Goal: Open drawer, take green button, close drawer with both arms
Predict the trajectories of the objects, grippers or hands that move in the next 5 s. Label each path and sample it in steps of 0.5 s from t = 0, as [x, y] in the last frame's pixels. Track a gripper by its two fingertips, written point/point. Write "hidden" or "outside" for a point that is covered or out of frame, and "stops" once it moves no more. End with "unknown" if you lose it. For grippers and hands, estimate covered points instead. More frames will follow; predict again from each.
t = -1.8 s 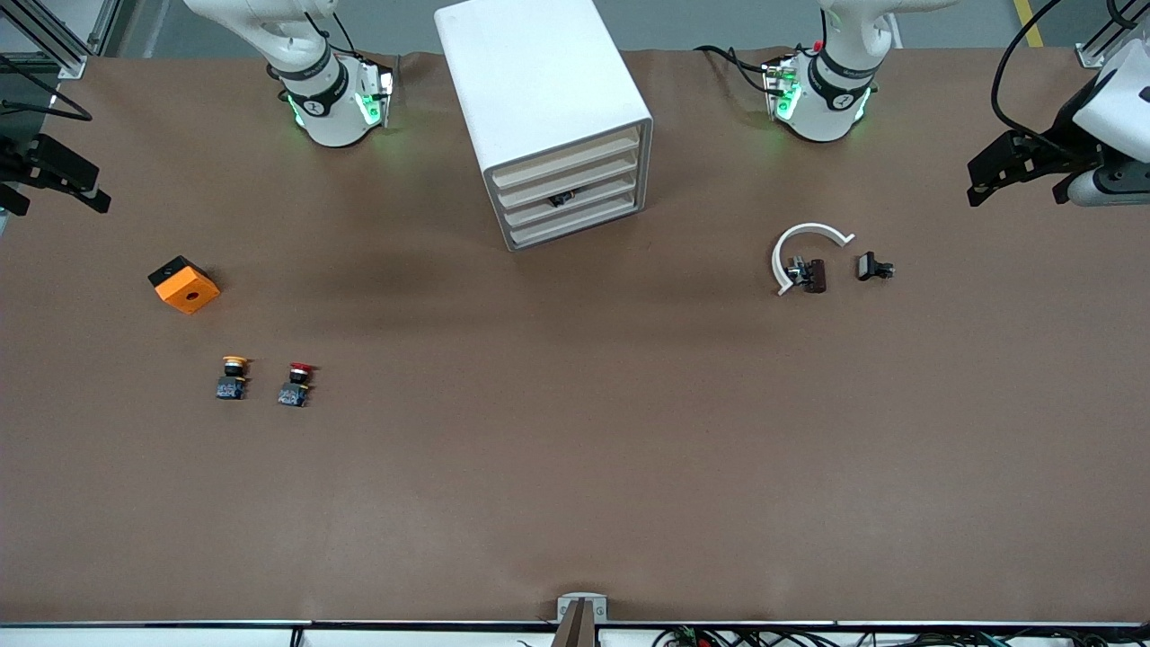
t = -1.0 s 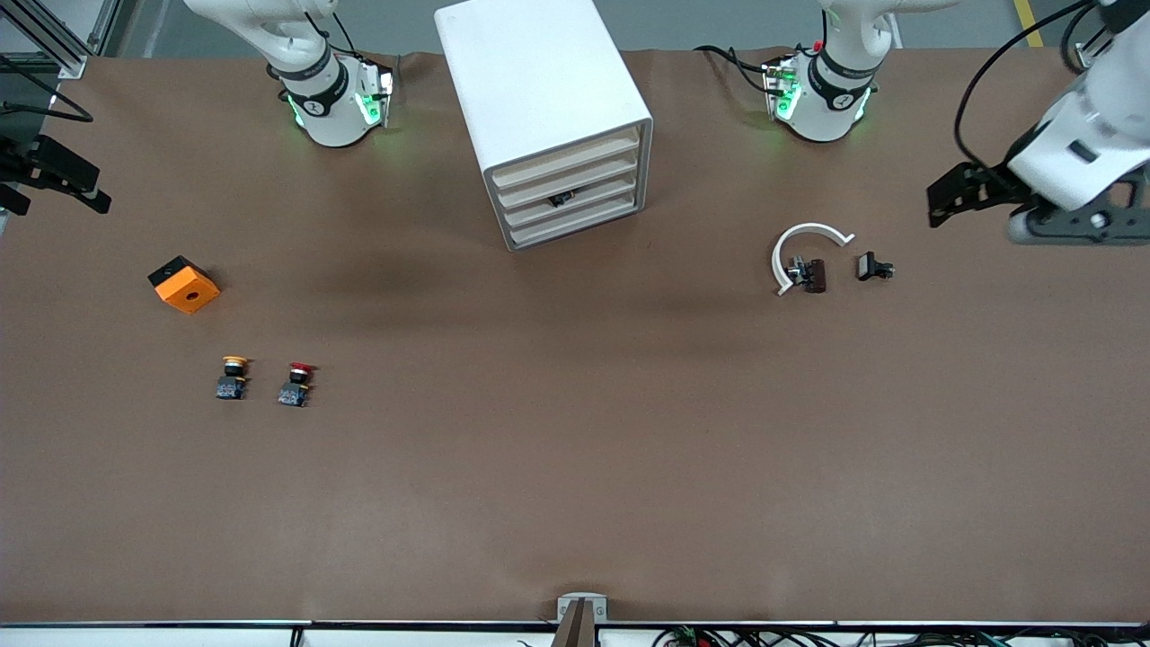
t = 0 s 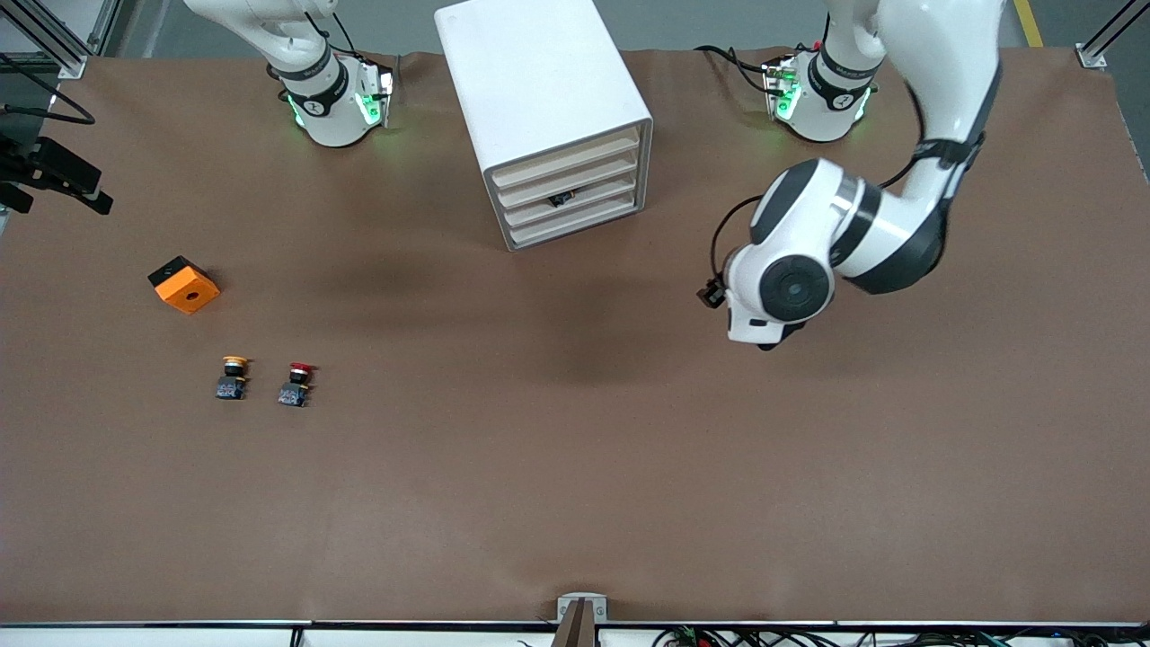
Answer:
green push button: [564, 196] [564, 196] [564, 196] [564, 196] [564, 196] [567, 197] [576, 212] [591, 242] [606, 271] [613, 280] [613, 284]
white drawer: [562, 185] [562, 185] [562, 185] [562, 185] [562, 185] [564, 187] [568, 197] [579, 218] [590, 238] [594, 246] [595, 248]
robot's left gripper: [712, 283]/[752, 246] [644, 265]/[660, 220] [605, 237]/[610, 195] [589, 220]/[588, 193] [584, 208]/[582, 189] [583, 202]/[583, 197] [590, 225]/[589, 220] [606, 261]/[605, 255] [624, 286]/[623, 281] [634, 299]/[633, 291] [664, 339]/[661, 299]
robot's right gripper: [34, 207]/[108, 209] [29, 207]/[104, 209] [28, 206]/[104, 209] [29, 206]/[104, 209] [30, 205]/[105, 210] [31, 205]/[105, 211] [30, 205]/[104, 211] [91, 249]/[160, 252] [115, 267]/[183, 268] [207, 265]/[268, 280] [369, 260]/[419, 292]

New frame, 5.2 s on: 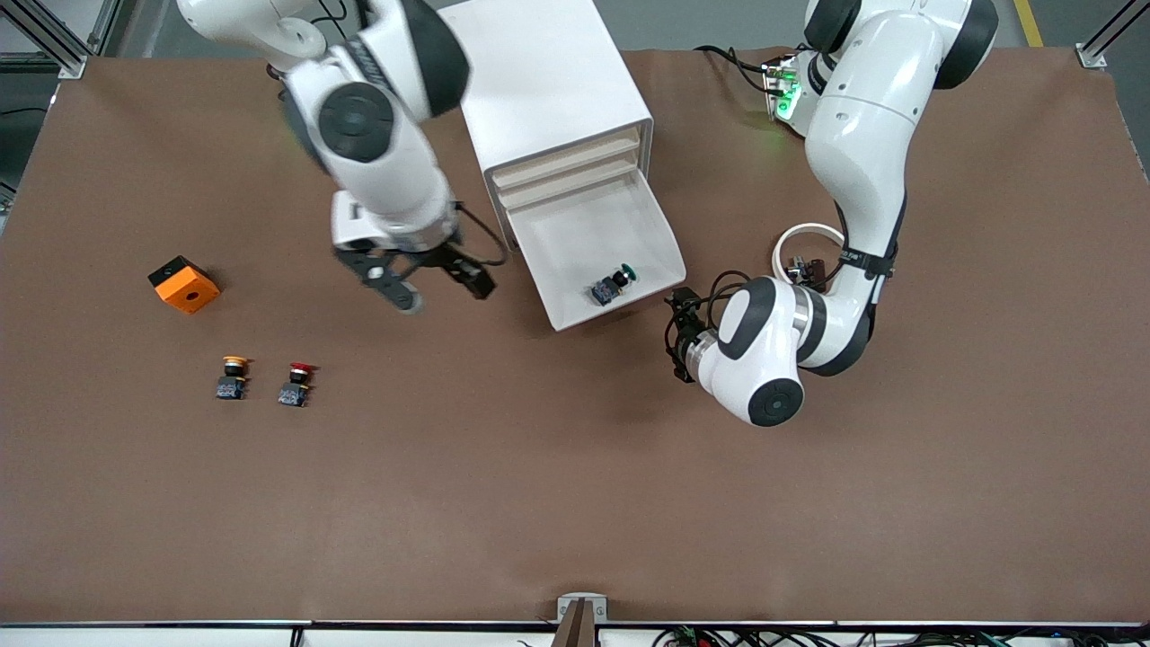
green push button: [613, 284] [613, 284] [613, 284] [613, 284] [613, 284] [613, 284] [616, 288] [607, 303] [517, 341] [426, 358] [410, 360]
white drawer: [595, 248] [595, 248] [595, 248] [595, 248] [595, 248] [595, 248] [595, 248] [593, 244] [585, 233] [568, 201] [563, 198]
robot's left gripper: [670, 347]/[668, 300] [721, 372]/[723, 317] [786, 371]/[822, 323] [828, 373]/[881, 341] [796, 354]/[849, 338] [729, 328]/[778, 323] [701, 315]/[746, 314] [664, 306]/[707, 304] [642, 293]/[684, 288] [600, 256]/[642, 250] [593, 247]/[634, 239]
robot's right gripper: [433, 257]/[478, 292] [519, 272]/[556, 308] [561, 288]/[596, 320] [580, 279]/[614, 312] [586, 277]/[619, 311] [594, 286]/[615, 308] [603, 289]/[618, 303] [584, 303]/[601, 317] [484, 351]/[507, 358] [414, 378]/[437, 382] [397, 380]/[418, 383]

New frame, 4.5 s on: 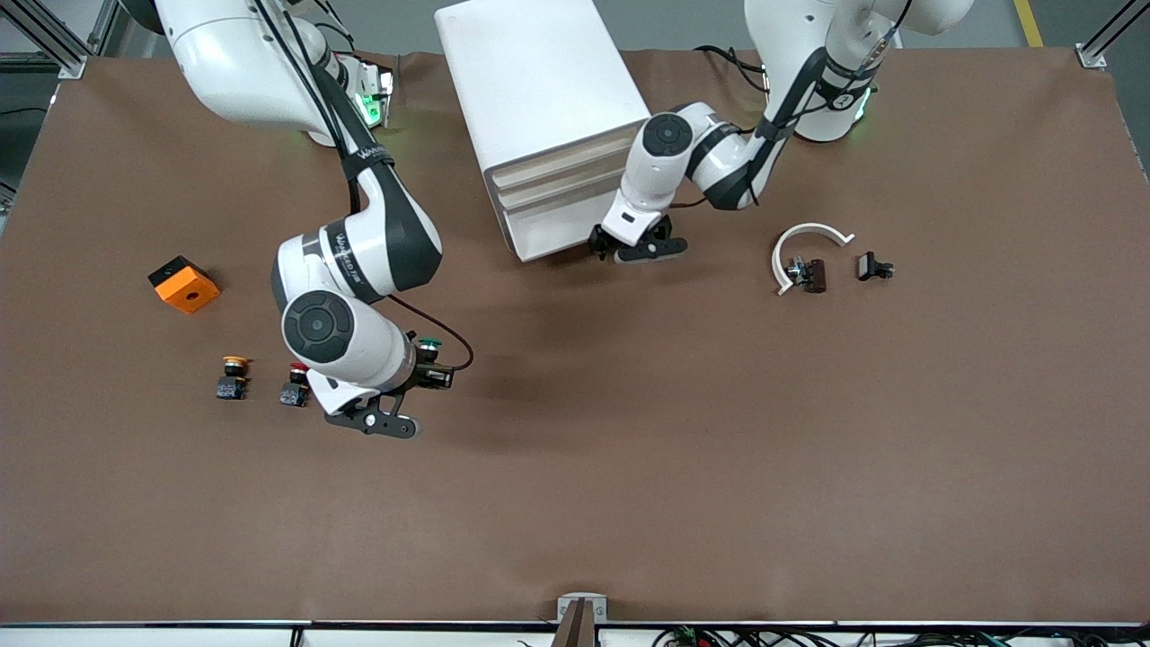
green push button: [426, 358] [410, 360] [395, 362] [380, 368] [367, 377] [354, 383] [349, 386] [356, 390] stops
robot's left gripper: [600, 256]/[642, 250] [593, 247]/[634, 239] [585, 248]/[626, 239] [580, 252]/[621, 243] [582, 252]/[624, 246] [589, 250]/[632, 247] [600, 255]/[644, 253] [593, 240]/[636, 237] [576, 221]/[619, 218] [568, 224]/[610, 218] [644, 303]/[690, 289]
robot's right gripper: [414, 378]/[437, 382] [397, 380]/[418, 383] [375, 379]/[396, 382] [363, 383]/[383, 388] [341, 392]/[361, 398] [343, 398]/[363, 401] [330, 401]/[350, 405] [341, 403]/[361, 406] [336, 405]/[363, 409] [321, 408]/[366, 414] [272, 390]/[322, 391]

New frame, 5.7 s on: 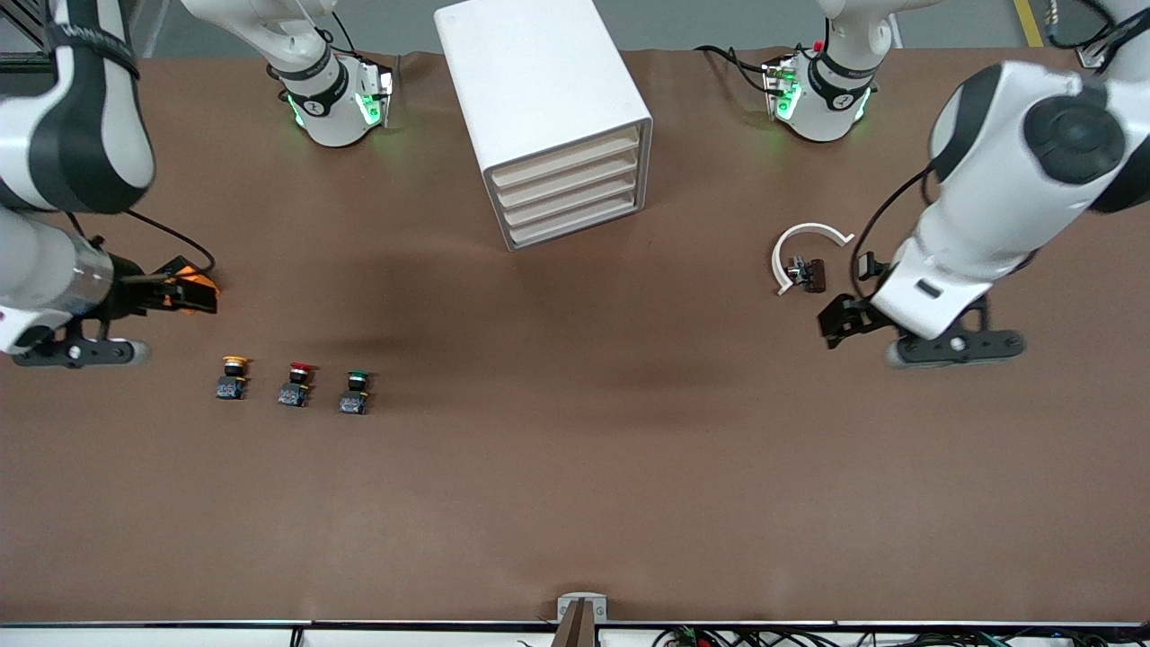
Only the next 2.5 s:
robot's left gripper: [830, 343]/[897, 339] [911, 292]/[988, 290] [953, 234]/[1030, 233] [962, 220]/[1039, 218] [978, 211]/[1056, 207] [983, 209]/[1062, 206]
robot's right gripper: [148, 309]/[212, 307] [97, 281]/[166, 282] [42, 259]/[113, 265] [45, 247]/[114, 252] [33, 239]/[104, 239] [49, 224]/[122, 221]

